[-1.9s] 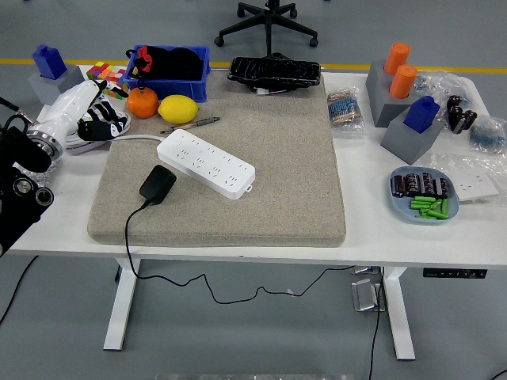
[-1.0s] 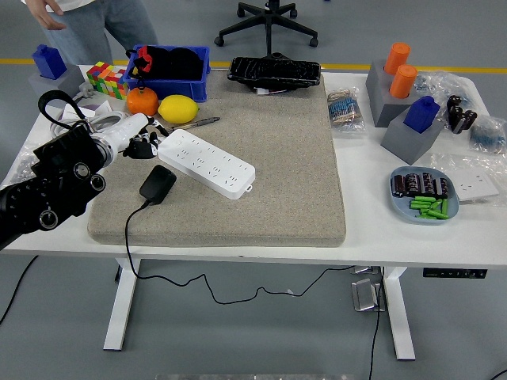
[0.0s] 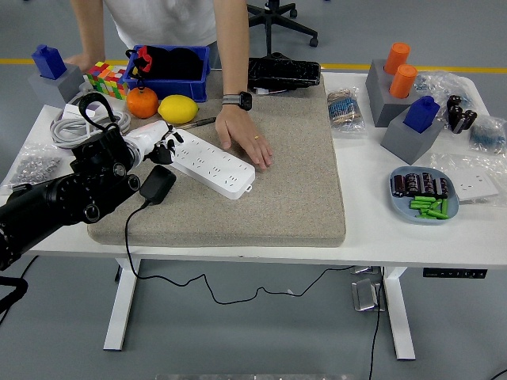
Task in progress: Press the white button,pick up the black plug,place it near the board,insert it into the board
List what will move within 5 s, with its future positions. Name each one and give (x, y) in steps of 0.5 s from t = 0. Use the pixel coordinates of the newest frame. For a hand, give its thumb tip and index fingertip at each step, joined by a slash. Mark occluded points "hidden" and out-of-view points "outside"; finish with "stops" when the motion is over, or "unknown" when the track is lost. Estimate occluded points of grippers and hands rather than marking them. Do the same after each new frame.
white and black robot hand: (171, 142)/(182, 142) (168, 145)/(179, 145) (169, 140)/(180, 139) (167, 144)/(179, 142) (168, 145)/(179, 143) (176, 117)/(187, 113) (176, 106)/(176, 78) (159, 125)/(146, 78) (157, 161)/(140, 121) (162, 190)/(151, 151) (170, 196)/(152, 159)

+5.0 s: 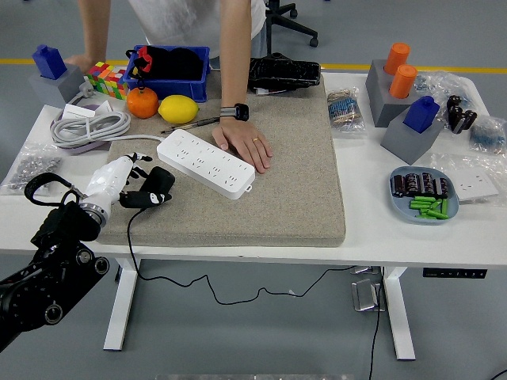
black plug: (157, 186) (159, 188) (162, 188) (165, 186) (167, 181) (178, 168) (191, 160) (195, 160) (190, 162) (187, 162) (186, 162)
white and black robot hand: (170, 196)/(152, 159) (175, 200)/(158, 166) (173, 199)/(160, 169) (172, 199)/(162, 171) (174, 194)/(164, 166) (184, 181)/(175, 153) (197, 173)/(188, 145) (200, 173)/(191, 145) (196, 175)/(187, 147) (193, 175)/(183, 148) (193, 175)/(182, 148)

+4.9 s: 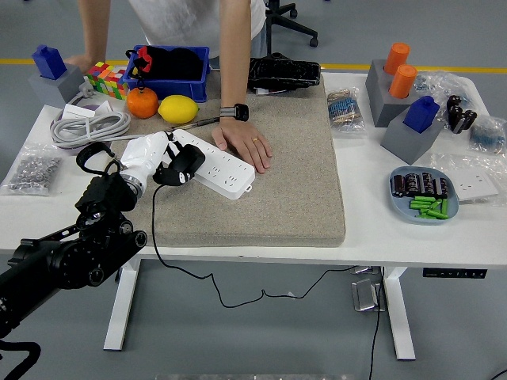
white and black robot hand: (193, 175)/(182, 148) (193, 175)/(182, 148) (193, 175)/(182, 149) (193, 176)/(182, 150) (193, 177)/(182, 151) (193, 177)/(181, 151) (198, 177)/(182, 152) (204, 174)/(184, 151) (211, 164)/(185, 134) (215, 144)/(185, 104) (187, 175)/(192, 136)

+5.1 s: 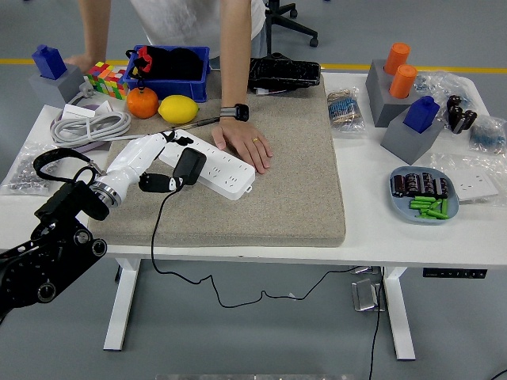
white and black robot hand: (181, 181)/(193, 142) (188, 187)/(193, 150) (193, 189)/(196, 156) (199, 187)/(200, 150) (204, 184)/(195, 146) (204, 184)/(196, 146) (203, 181)/(193, 144) (197, 168)/(198, 128) (183, 135)/(156, 94) (150, 119)/(120, 79) (125, 110)/(91, 72)
human hand on the left: (82, 75)/(57, 70) (82, 75)/(57, 70) (82, 75)/(57, 70) (82, 75)/(57, 70) (82, 75)/(57, 70) (82, 75)/(57, 70) (82, 75)/(57, 70) (82, 75)/(57, 70) (82, 75)/(57, 70) (49, 44)/(34, 54) outside

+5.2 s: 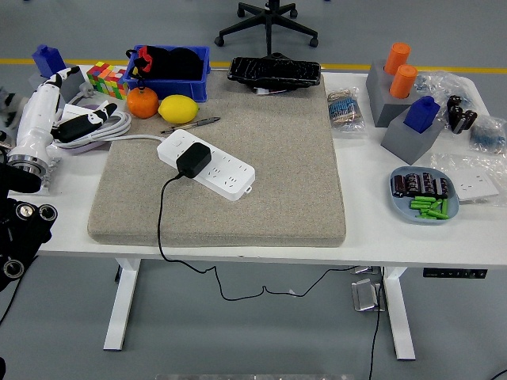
white and black robot hand: (116, 106)/(79, 69) (99, 89)/(59, 50) (101, 99)/(63, 61) (101, 101)/(63, 64) (102, 100)/(66, 65) (103, 98)/(67, 63) (103, 94)/(67, 59) stops

